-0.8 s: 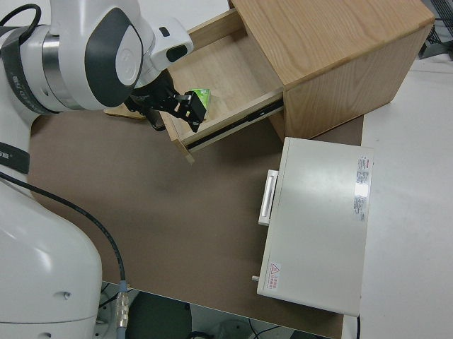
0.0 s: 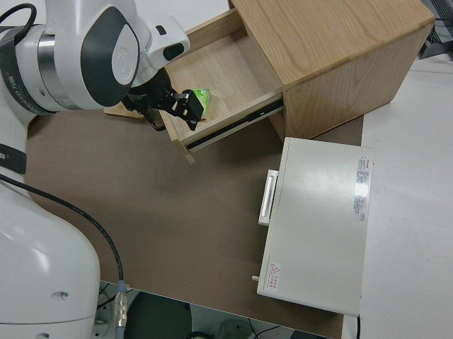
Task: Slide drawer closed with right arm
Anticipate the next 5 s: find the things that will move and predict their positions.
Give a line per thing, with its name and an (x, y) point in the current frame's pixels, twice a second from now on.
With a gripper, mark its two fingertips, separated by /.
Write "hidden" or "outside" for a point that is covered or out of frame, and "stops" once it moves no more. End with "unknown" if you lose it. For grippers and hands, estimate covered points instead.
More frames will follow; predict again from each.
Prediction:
wooden drawer with black handle: (210, 85) (210, 85) (210, 85) (210, 85) (210, 85) (210, 85) (210, 85) (212, 84) (217, 81) (234, 72) (259, 60)
small green pack: (197, 104) (197, 104) (197, 104) (197, 104) (197, 104) (197, 104) (197, 104) (200, 103) (205, 100) (222, 91) (249, 79)
black robot gripper: (192, 130)/(195, 126) (164, 132)/(168, 129) (136, 135)/(141, 131) (115, 137)/(120, 133) (118, 139)/(124, 135) (120, 142)/(127, 137) (130, 138)/(137, 133) (141, 131)/(148, 127) (149, 123)/(156, 119) (170, 116)/(177, 111) (200, 108)/(207, 104)

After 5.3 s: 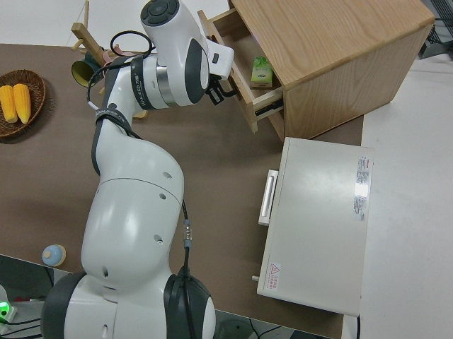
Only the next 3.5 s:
wooden drawer with black handle: (273, 54) (286, 47) (299, 40) stops
black robot gripper: (216, 105)/(223, 100) (232, 101)/(239, 96) (248, 97)/(255, 92) (251, 95)/(257, 91) (251, 94)/(258, 90) (233, 102)/(238, 98) (209, 114)/(212, 109) (199, 119)/(201, 115)

